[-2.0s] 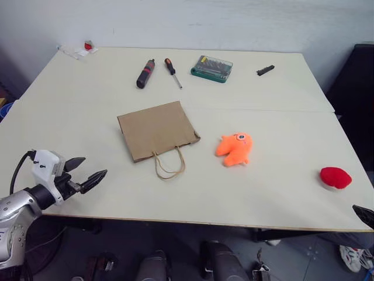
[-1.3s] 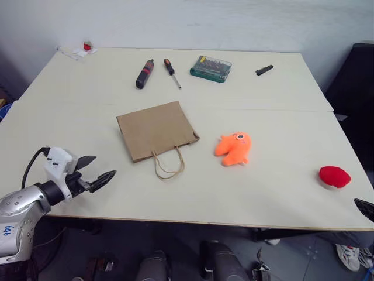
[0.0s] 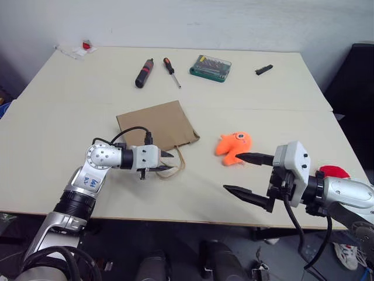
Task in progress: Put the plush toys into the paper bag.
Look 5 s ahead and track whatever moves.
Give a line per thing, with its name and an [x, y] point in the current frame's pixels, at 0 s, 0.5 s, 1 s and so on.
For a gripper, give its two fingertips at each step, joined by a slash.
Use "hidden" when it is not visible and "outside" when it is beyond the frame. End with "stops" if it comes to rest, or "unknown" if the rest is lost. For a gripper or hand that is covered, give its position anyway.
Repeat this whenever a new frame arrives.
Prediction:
brown paper bag: [158, 132] [158, 131] [159, 132] [157, 126] [160, 134] [161, 136] [162, 135] [160, 134] [162, 138] [155, 136] [151, 138]
orange plush toy: [235, 149] [233, 147] [233, 147] [233, 147] [233, 147] [233, 147] [233, 147] [203, 136] [177, 146] [172, 134] [170, 137]
left gripper: [174, 156]/[173, 167] [171, 123]/[172, 125] [171, 105]/[172, 107] [151, 67]/[152, 70] [165, 89]/[167, 91] [174, 102]/[175, 105] [172, 99]/[173, 101] [171, 97]/[172, 100] [177, 101]/[178, 103] [183, 106]/[184, 108] [177, 97]/[178, 99]
right gripper: [223, 186]/[235, 156] [212, 166]/[221, 147] [178, 141]/[180, 139] [171, 152]/[173, 149] [179, 151]/[181, 149] [245, 134]/[259, 129] [225, 147]/[240, 140] [202, 138]/[208, 134] [176, 147]/[181, 143] [169, 135]/[173, 131] [163, 140]/[168, 135]

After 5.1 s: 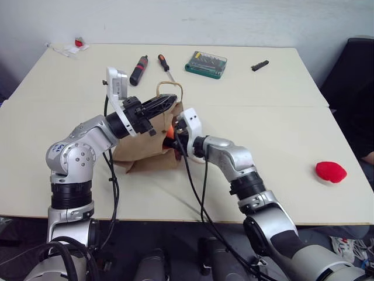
brown paper bag: [150, 139] [146, 138] [140, 146] [147, 147] [146, 148] [146, 147] [148, 144] [151, 142] [158, 138] [151, 143] [149, 141]
orange plush toy: [169, 137] [182, 145] [183, 154] [187, 154] [181, 153] [165, 154] [157, 155] [160, 153] [160, 150] [155, 153] [156, 152]
red plush heart: [332, 173] [331, 173] [329, 171] [332, 173] [332, 173] [331, 172] [329, 170] [332, 172] [340, 178] [331, 172] [300, 162]
left gripper: [176, 95]/[177, 97] [159, 97]/[160, 99] [166, 108]/[167, 110] [172, 113]/[174, 115] [174, 113]/[175, 115] [180, 109]/[182, 112] [182, 105]/[183, 107] [165, 101]/[167, 103] [151, 94]/[153, 97] [162, 100]/[164, 102] [163, 95]/[164, 98]
right gripper: [161, 141]/[167, 135] [221, 141]/[239, 129] [264, 148]/[288, 141] [185, 152]/[198, 141] [177, 150]/[181, 147] [155, 151]/[159, 147] [148, 151]/[155, 142] [179, 150]/[194, 135] [293, 154]/[318, 147] [335, 184]/[366, 174] [301, 167]/[317, 160]

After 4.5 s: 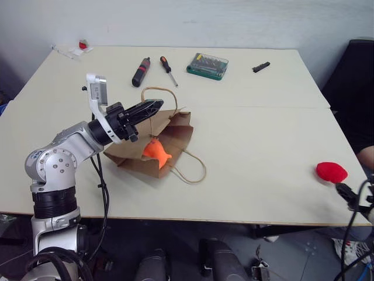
brown paper bag: [151, 143] [149, 141] [150, 141] [161, 146] [158, 144] [153, 146] [153, 145] [183, 136] [204, 131] [208, 133] [212, 135]
orange plush toy: [155, 153] [156, 152] [160, 152] [174, 153] [170, 154] [160, 157] [161, 156] [185, 143] [202, 136] [205, 139] [207, 141]
red plush heart: [331, 172] [300, 162] [254, 149] [172, 132] [168, 132] [163, 134] [163, 133] [186, 126] [203, 123] [207, 126] [212, 128]
left gripper: [162, 100]/[164, 102] [163, 95]/[164, 98] [165, 92]/[166, 95] [170, 96]/[171, 98] [163, 95]/[164, 98] [159, 94]/[160, 97] [161, 93]/[163, 95] [173, 87]/[174, 89] [180, 94]/[183, 101] [179, 114]/[186, 128] [178, 134]/[189, 155]
right gripper: [335, 184]/[366, 174] [301, 167]/[317, 160] [252, 149]/[257, 145] [168, 135]/[176, 126] [178, 139]/[191, 129] [210, 170]/[216, 168] [199, 169]/[202, 167] [221, 116]/[223, 113] [231, 103]/[234, 98] [223, 133]/[229, 125] [216, 163]/[224, 153]

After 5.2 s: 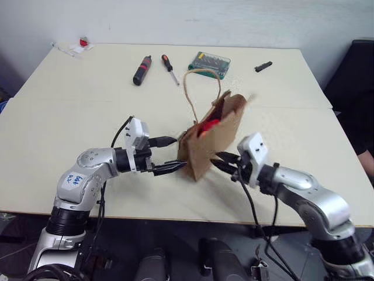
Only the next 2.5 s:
brown paper bag: [211, 135] [215, 137] [219, 138] [229, 147] [235, 159] [227, 158]
orange plush toy: [206, 142] [207, 145] [208, 148] [214, 156] [219, 164] [212, 164]
red plush heart: [211, 127] hidden hidden hidden hidden [235, 148]
left gripper: [177, 140]/[188, 163] [188, 140]/[195, 155] [198, 140]/[202, 147] [210, 146]/[211, 148] [197, 146]/[198, 155] [138, 137]/[139, 160]
right gripper: [210, 160]/[215, 153] [220, 156]/[225, 151] [231, 152]/[234, 148] [259, 172]/[269, 160] [292, 197]/[312, 170] [300, 181]/[318, 153]

